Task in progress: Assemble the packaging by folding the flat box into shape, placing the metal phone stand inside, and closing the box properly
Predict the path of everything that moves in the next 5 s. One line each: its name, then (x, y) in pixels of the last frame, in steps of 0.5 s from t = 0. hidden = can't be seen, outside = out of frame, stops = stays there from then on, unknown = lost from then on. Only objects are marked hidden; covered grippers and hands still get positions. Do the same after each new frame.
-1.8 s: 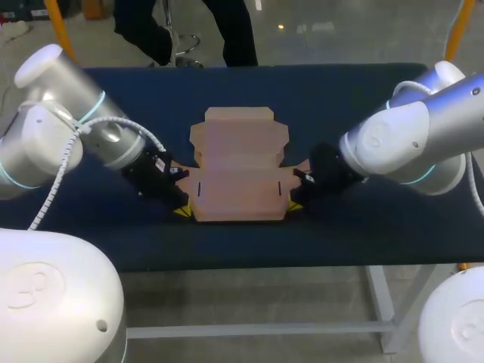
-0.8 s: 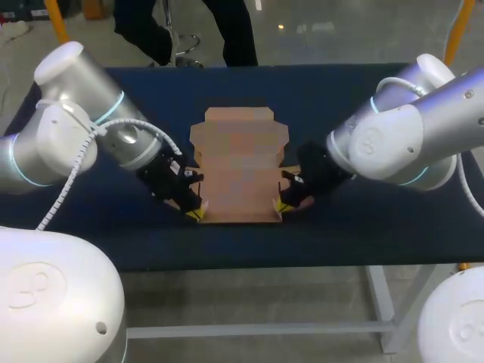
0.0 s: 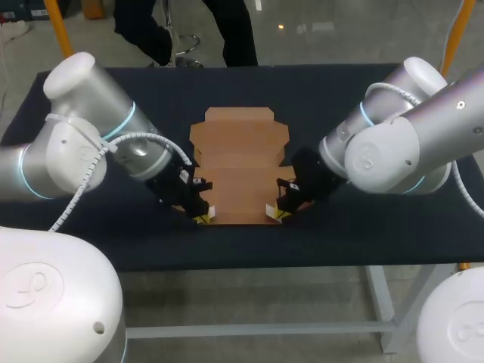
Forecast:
robot's left gripper: (204, 217) (206, 219) (208, 221) (208, 222) (207, 216) (198, 203) (187, 187) (171, 163) (173, 164) (171, 143) (172, 126)
robot's right gripper: (281, 213) (277, 215) (276, 217) (276, 218) (276, 210) (293, 199) (307, 179) (320, 165) (323, 164) (330, 150) (325, 144)

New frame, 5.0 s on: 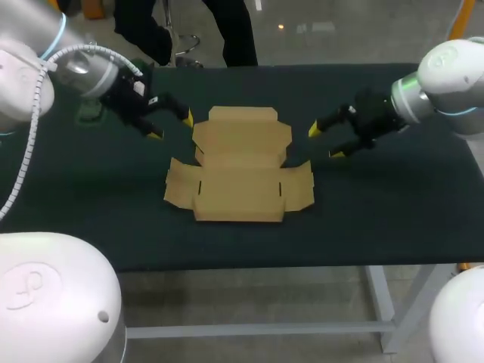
robot's left gripper: (172, 126) (171, 119) (169, 116) (167, 114) (163, 115) (158, 117) (156, 118) (157, 119) (160, 116) (159, 118) (156, 118)
robot's right gripper: (325, 144) (316, 139) (305, 136) (298, 135) (293, 135) (287, 136) (284, 135) (283, 134) (286, 130) (287, 129) (287, 121)

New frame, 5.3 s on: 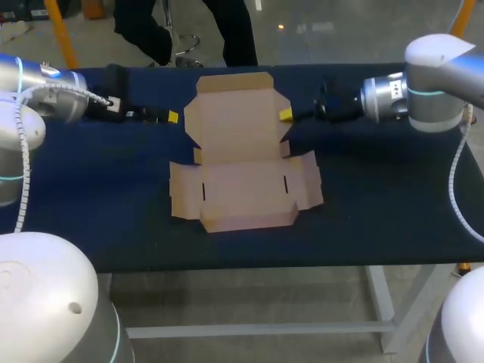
brown cardboard box: (243, 157) (240, 151) (238, 146) (236, 140) (236, 136) (234, 133) (232, 131) (231, 130) (231, 129) (231, 128) (235, 122)
robot's left gripper: (161, 117) (165, 116) (169, 114) (175, 107) (190, 100) (199, 98) (206, 97) (207, 96) (207, 97) (206, 94) (211, 87)
robot's right gripper: (286, 117) (285, 112) (284, 106) (283, 103) (284, 99) (282, 96) (280, 94) (279, 94) (279, 94) (285, 93) (305, 98)

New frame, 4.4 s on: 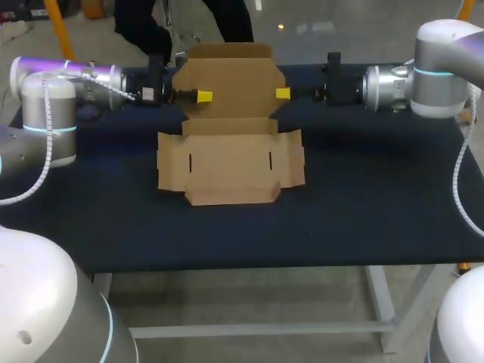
brown cardboard box: (231, 129) (234, 123) (238, 117) (240, 113) (240, 113) (241, 110) (242, 106) (244, 103) (244, 104) (243, 109) (242, 114)
robot's left gripper: (206, 95) (210, 88) (215, 82) (214, 80) (214, 80) (215, 77) (218, 73) (217, 73) (217, 82) (215, 85) (215, 89)
robot's right gripper: (283, 93) (303, 97) (315, 106) (320, 115) (317, 115) (324, 128) (330, 150) (329, 159) (322, 165) (314, 167) (302, 170)

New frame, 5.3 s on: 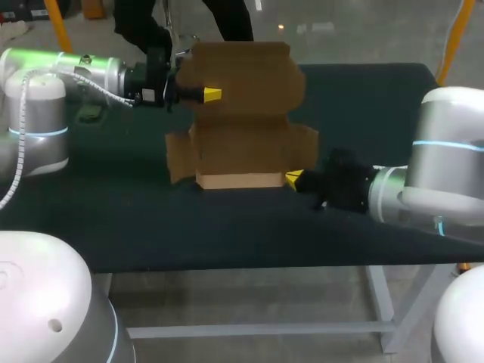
brown cardboard box: (241, 116) (241, 116) (241, 116) (241, 116) (241, 116) (241, 116) (241, 116) (241, 117) (242, 120) (243, 128) (244, 134)
robot's left gripper: (215, 92) (215, 91) (215, 91) (215, 91) (215, 91) (215, 91) (215, 91) (215, 92) (215, 97) (217, 110) (218, 120)
robot's right gripper: (294, 177) (283, 174) (271, 180) (257, 184) (249, 183) (243, 181) stops

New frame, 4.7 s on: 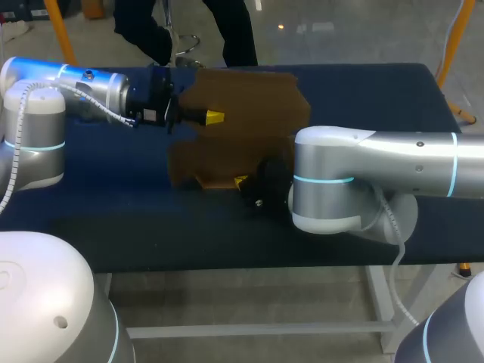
brown cardboard box: (244, 131) (244, 136) stops
robot's left gripper: (217, 114) (218, 123) (217, 131) (216, 131) (215, 130) stops
robot's right gripper: (242, 182) (242, 182) (242, 182) (242, 182) (242, 182) (242, 182) (242, 182) (242, 182) (241, 182) (244, 184) (258, 195)

